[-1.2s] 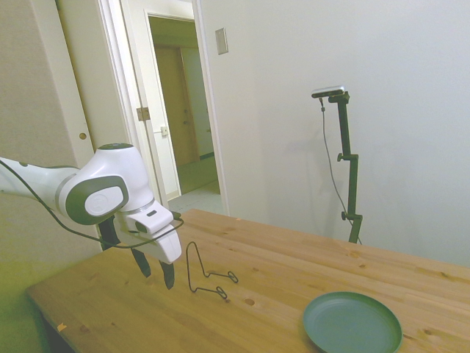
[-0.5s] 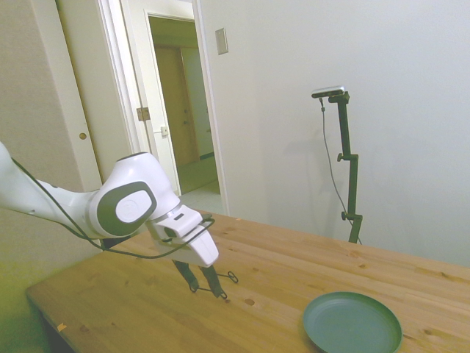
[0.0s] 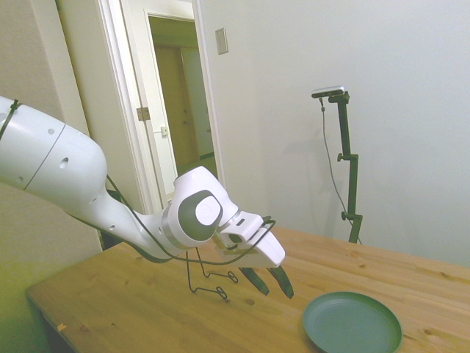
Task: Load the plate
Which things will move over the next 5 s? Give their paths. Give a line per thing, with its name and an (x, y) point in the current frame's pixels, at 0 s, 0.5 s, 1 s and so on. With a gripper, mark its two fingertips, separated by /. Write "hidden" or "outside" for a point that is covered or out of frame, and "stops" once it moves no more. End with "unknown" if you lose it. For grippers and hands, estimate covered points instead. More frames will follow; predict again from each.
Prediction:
green plate: (352, 326) (352, 326) (352, 326) (352, 326) (352, 326) (355, 328) (351, 330) (316, 304) (261, 263) (227, 248) (206, 243)
gripper: (287, 292)/(265, 290) (303, 296)/(282, 294) (312, 304)/(292, 303) (318, 306)/(297, 306) (316, 309)/(299, 308) (318, 315)/(310, 315) (317, 315)/(314, 314) (282, 277)/(282, 277) (223, 235)/(223, 235) (201, 223)/(201, 223) (182, 219)/(182, 219)

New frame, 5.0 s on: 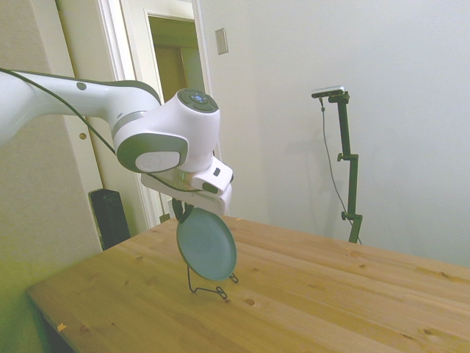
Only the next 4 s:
green plate: (206, 243) (210, 245) (207, 248) (201, 252) (199, 254) (199, 255) (201, 256) (204, 256) (206, 256)
gripper: (182, 219)/(182, 219) (191, 218)/(191, 218) (185, 222)/(185, 222) (183, 227)/(183, 227) (181, 227)/(181, 227) (183, 229)/(183, 229) (184, 230)/(184, 230) (187, 232)/(184, 230) (198, 216)/(182, 210)

